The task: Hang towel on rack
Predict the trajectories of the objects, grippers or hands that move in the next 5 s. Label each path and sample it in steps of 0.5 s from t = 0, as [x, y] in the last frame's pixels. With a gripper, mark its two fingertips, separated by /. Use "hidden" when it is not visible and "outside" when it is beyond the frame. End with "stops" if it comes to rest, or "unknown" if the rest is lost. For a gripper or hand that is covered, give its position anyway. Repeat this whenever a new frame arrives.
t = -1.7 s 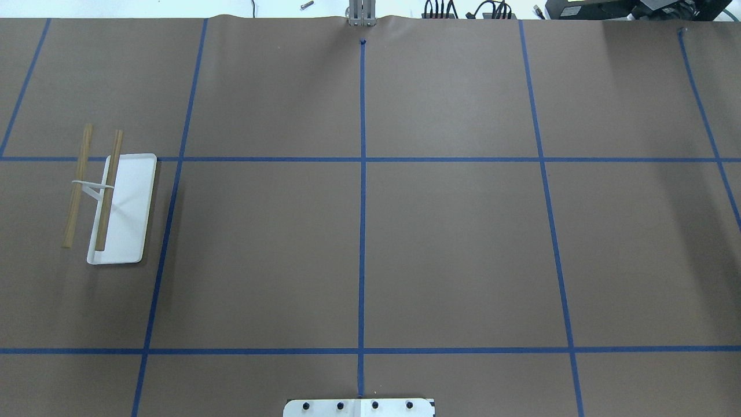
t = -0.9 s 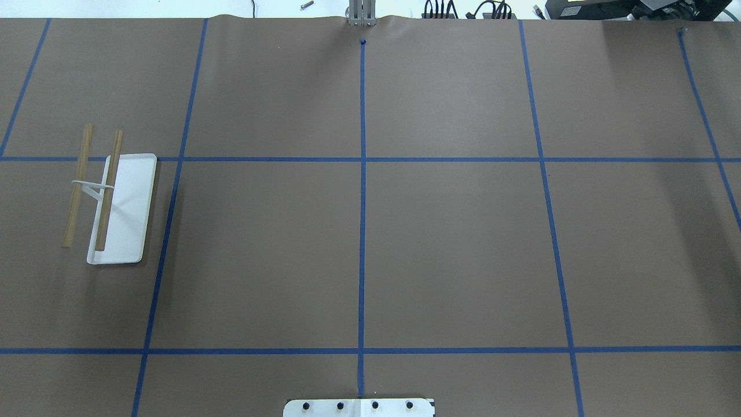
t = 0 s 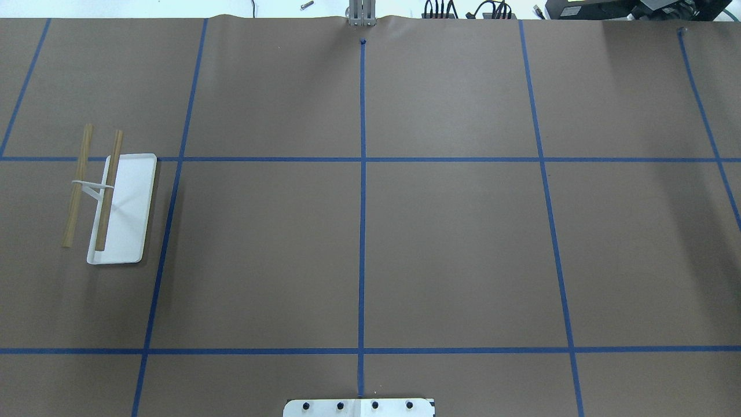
dark grey towel: hidden hidden hidden hidden hidden hidden hidden hidden hidden [685, 59] [563, 101]
robot's left gripper: outside outside outside outside outside outside outside outside outside [2, 53]/[54, 33] [152, 68]/[199, 40]
robot's right gripper: outside outside outside outside outside outside outside outside outside [721, 17]/[722, 17] [579, 64]/[580, 63]

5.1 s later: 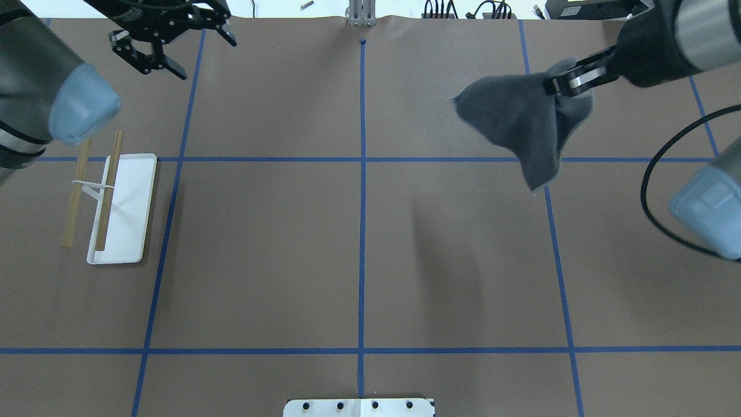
dark grey towel: [526, 116] [491, 135] [456, 153] [448, 161] [451, 164] [454, 166] [456, 166] [459, 165] [462, 164] [424, 152] [333, 124]
robot's left gripper: [185, 74]/[232, 44] [276, 100]/[319, 68] [344, 120]/[384, 88] [375, 149]/[415, 118] [388, 160]/[429, 128] [397, 156]/[439, 124] [400, 154]/[441, 122] [414, 147]/[435, 130] [422, 131]/[423, 130] [412, 99]/[413, 98] [360, 66]/[361, 65]
robot's right gripper: [545, 86]/[546, 86] [471, 132]/[471, 132] [458, 137]/[459, 137] [457, 136]/[458, 135] [458, 137]/[459, 136] [464, 142]/[465, 142] [463, 142]/[464, 142] [463, 142]/[465, 142] [466, 143]/[467, 143] [489, 169]/[505, 160] [546, 176]/[604, 151]

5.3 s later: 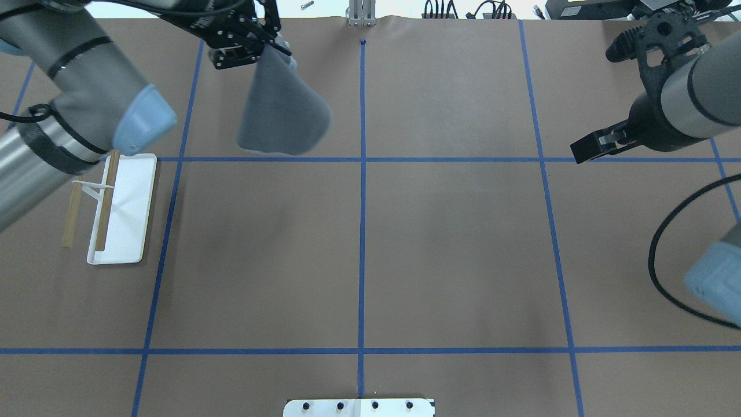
dark grey towel: [281, 109] [180, 105] [135, 132] [111, 154] [99, 160] [95, 160] stops
robot's left gripper: [287, 55]/[287, 54] [170, 51]/[170, 51] [128, 87]/[129, 86] [88, 126]/[88, 125] [42, 149]/[43, 148] [33, 152]/[34, 152] outside/[26, 135] outside outside outside outside
robot's right gripper: [580, 155]/[638, 135] [653, 106]/[705, 92] [691, 95]/[737, 86] [700, 101]/outside [709, 108]/outside [716, 116]/outside [729, 122]/outside [729, 123]/outside [735, 132]/outside outside outside

